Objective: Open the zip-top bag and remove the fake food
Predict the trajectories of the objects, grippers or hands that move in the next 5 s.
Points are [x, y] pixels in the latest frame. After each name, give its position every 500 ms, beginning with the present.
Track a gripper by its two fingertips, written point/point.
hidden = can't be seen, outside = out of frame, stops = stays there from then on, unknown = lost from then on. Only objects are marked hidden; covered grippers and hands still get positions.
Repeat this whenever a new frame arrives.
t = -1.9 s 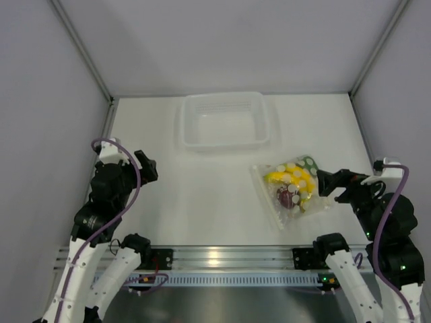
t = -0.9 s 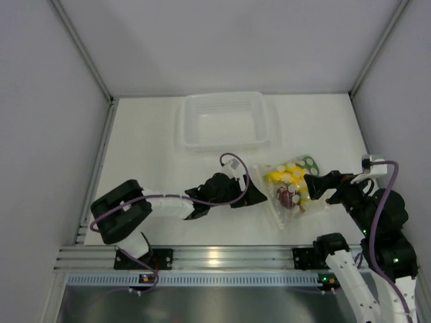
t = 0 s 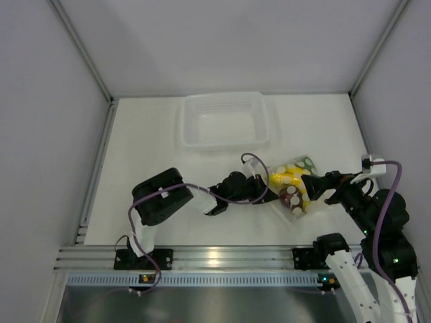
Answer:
clear polka-dot zip-top bag: [293, 188] [273, 185] [238, 192] [236, 215] [234, 224] [229, 229] [232, 232] [234, 232] [236, 230] [241, 215] [244, 198]
dark red fake apple: [290, 197] [270, 193] [237, 201] [225, 231] [221, 239] [218, 248] [219, 249] [220, 248] [222, 243] [223, 223] [220, 200]
yellow fake banana bunch: [291, 180] [271, 178] [240, 185] [247, 214] [246, 224] [243, 230] [245, 233] [246, 232] [247, 230] [247, 215] [245, 198]
green fake pepper: [306, 167] [300, 168] hidden [261, 200] [259, 214] [255, 221] [259, 226] [263, 226] [266, 223] [268, 211] [268, 200]
robot's left gripper: [278, 197]/[278, 197] [265, 182]/[265, 182] [234, 183]/[234, 183] [226, 221]/[226, 221] [227, 226]/[227, 226] [227, 232]/[227, 232] [226, 235]/[226, 235] [227, 235]/[227, 235] [227, 233]/[227, 233] [228, 217]/[227, 219] [221, 170]/[225, 198]
robot's right gripper: [303, 174]/[327, 172] [303, 175]/[326, 172] [290, 181]/[310, 171] [275, 204]/[281, 179] [266, 232]/[257, 204] [251, 206]/[251, 182] [254, 214]/[250, 201] [255, 213]/[252, 199] [254, 205]/[253, 202] [253, 192]/[253, 192] [242, 179]/[242, 178]

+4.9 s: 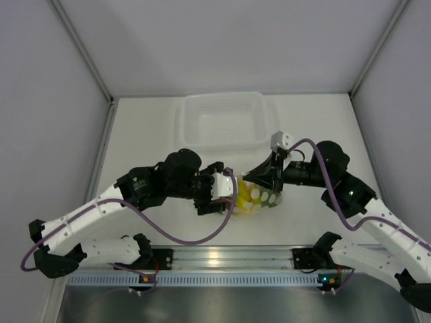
clear polka-dot zip-top bag: [246, 196] [239, 203] [241, 202] [242, 201] [253, 196] [265, 194] [269, 194] [274, 195] [271, 205] [267, 208] [262, 206]
dark red fake apple: [222, 199] [214, 203] [216, 202] [217, 201] [229, 190] [243, 185] [248, 185] [253, 188] [249, 201] [245, 208] [242, 207]
yellow fake banana bunch: [246, 196] [241, 203] [242, 203] [244, 202] [254, 195] [268, 193] [273, 195] [280, 198] [276, 207] [272, 211] [268, 210]
green fake pepper: [269, 197] [265, 207] [267, 208] [269, 209] [277, 207] [291, 209] [296, 210] [303, 213] [300, 221] [297, 221] [291, 218]
robot's left gripper: [223, 183]/[225, 207] [242, 170]/[241, 197] [249, 182]/[248, 190] [248, 182]/[248, 182] [239, 177]/[239, 178] [230, 168]/[230, 169] [223, 166]/[223, 168] [219, 164]/[220, 170] [238, 161]/[236, 181] [251, 167]/[248, 191] [253, 184]/[253, 186]
robot's right gripper: [243, 177]/[243, 177] [242, 186]/[242, 185] [244, 186]/[245, 186] [247, 184]/[247, 184] [262, 177]/[262, 177] [288, 179]/[288, 178] [291, 180]/[291, 179] [294, 179]/[294, 179] [283, 186]/[283, 185] [276, 191]/[276, 191] [275, 190]/[275, 190]

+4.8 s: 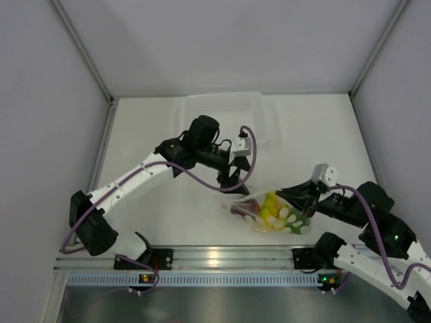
clear polka-dot zip-top bag: [267, 209] [257, 202] [241, 177] [233, 173] [232, 178] [236, 181] [243, 181] [246, 183] [244, 184] [237, 182] [230, 180]
dark red fake apple: [245, 208] [239, 205] [232, 184] [231, 181] [231, 189] [239, 190] [245, 192] hidden hidden hidden hidden
yellow fake banana bunch: [272, 212] [263, 208] [246, 178] [236, 171] [233, 173] [237, 176] [245, 177] [247, 178] [242, 181] [236, 181] [231, 180]
green fake pepper: [297, 221] [284, 214] [259, 173] [236, 158] hidden hidden hidden hidden hidden hidden [220, 163]
robot's left gripper: [252, 172]/[249, 193] [251, 179]/[251, 179] [232, 152]/[232, 152] [229, 148]/[229, 148] [227, 159]/[227, 159] [222, 163]/[222, 163] [238, 166]/[238, 166] [247, 166]/[247, 166] [254, 170]/[254, 170] [242, 183]/[242, 183] [238, 184]/[238, 184]
robot's right gripper: [276, 191]/[276, 190] [275, 186]/[280, 178] [259, 166]/[275, 162] [251, 165]/[262, 168] [250, 179]/[259, 181] [271, 176]/[274, 177] [267, 168]/[275, 168] [254, 187]/[264, 187] [247, 186]/[262, 190] [240, 197]/[255, 202] [226, 196]/[242, 200]

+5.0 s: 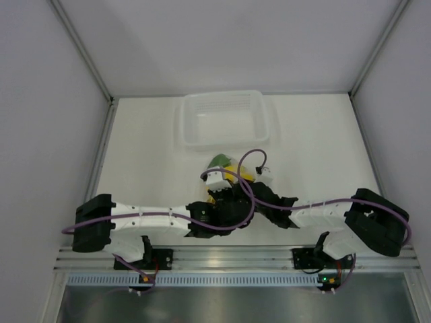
clear polka-dot zip-top bag: [230, 180] [228, 179] [228, 179] [227, 183] [226, 186] [228, 188] [233, 190] [247, 190] [252, 182] [246, 180] [245, 180]
dark red fake apple: hidden hidden [246, 191] [254, 159] [249, 126] [240, 117] [238, 129] stops
yellow fake banana bunch: [231, 179] [230, 176] [230, 176] [227, 180] [224, 183] [226, 187] [234, 191] [249, 189] [252, 182] [246, 179] [245, 179]
green fake pepper: [220, 163] [220, 161] [221, 161] [221, 162] [222, 164] [223, 165] [225, 168] hidden [255, 162] [257, 160] [257, 158]
robot's left gripper: [238, 184]/[238, 184] [227, 188]/[227, 188] [226, 187]/[226, 187] [220, 184]/[220, 184] [216, 182]/[216, 182] [221, 183]/[221, 183] [227, 181]/[227, 181] [251, 167]/[251, 167] [266, 163]/[266, 163] [253, 168]/[253, 168] [261, 180]/[261, 180]
robot's right gripper: [226, 196]/[242, 200] [227, 195]/[243, 197] [236, 194]/[252, 193] [252, 186]/[269, 182] [241, 122]/[260, 121] [229, 114]/[249, 113] [240, 113]/[261, 112] [260, 169]/[269, 167] [264, 180]/[273, 178] [241, 196]/[252, 191] [251, 182]/[264, 175]

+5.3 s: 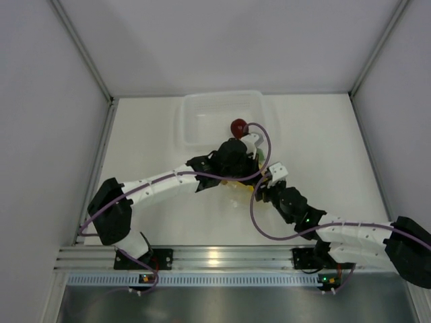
clear polka-dot zip-top bag: [244, 180] [241, 179] [236, 178] [233, 179] [233, 182] [232, 184] [223, 183] [215, 182] [215, 184] [219, 188] [223, 189]
yellow fake banana bunch: [244, 178] [240, 177] [234, 179] [232, 181] [234, 184] [243, 184] [251, 182] [260, 177] [263, 153] [239, 109] [225, 108]
green fake pepper: [257, 157] hidden hidden hidden hidden hidden hidden [198, 161] [194, 164] hidden hidden
robot's left gripper: [262, 179]/[262, 179] [259, 174]/[259, 174] [258, 173]/[258, 173] [250, 171]/[250, 171] [244, 169]/[244, 169] [243, 169]/[243, 169] [240, 170]/[240, 170] [229, 169]/[229, 169] [224, 172]/[224, 172] [227, 179]/[227, 179] [230, 181]/[230, 181]
robot's right gripper: [253, 180]/[266, 174] [249, 185]/[264, 177] [245, 178]/[254, 173] [241, 178]/[246, 174] [245, 186]/[251, 182] [256, 188]/[263, 185] [258, 188]/[265, 185] [272, 187]/[279, 184] [284, 167]/[292, 165] [253, 110]/[261, 107] [223, 106]/[228, 100]

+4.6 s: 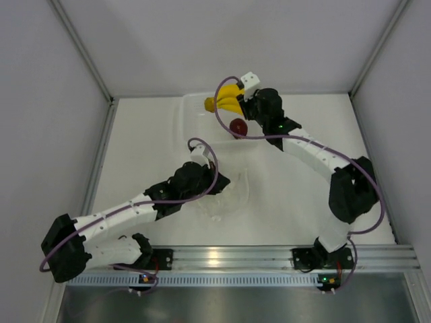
clear polka-dot zip-top bag: [221, 189] [224, 189] [226, 188] [240, 188] [255, 191] [257, 191] [259, 191] [258, 188] [242, 189] [229, 189] [220, 185]
yellow fake banana bunch: [228, 100] [225, 111] [223, 116] stops
green fake pepper: hidden hidden [216, 169] hidden [262, 183] [264, 182] [262, 178] hidden [224, 175] [220, 175] [212, 172]
robot's left gripper: [229, 180]/[229, 180] [230, 181]/[230, 181] [227, 178]/[227, 178] [239, 174]/[239, 174] [262, 172]/[262, 172] [255, 176]/[255, 176] [264, 179]/[264, 179] [265, 180]/[265, 180] [236, 186]/[236, 186] [222, 186]/[222, 186] [209, 186]/[209, 186]
robot's right gripper: [242, 104]/[249, 100] [215, 103]/[230, 86] [244, 97]/[268, 87] [260, 166]/[270, 159] [275, 178]/[285, 175] [265, 193]/[272, 192] [263, 176]/[272, 178] [253, 169]/[266, 170] [239, 172]/[247, 171] [215, 170]/[223, 167] [208, 173]/[222, 165]

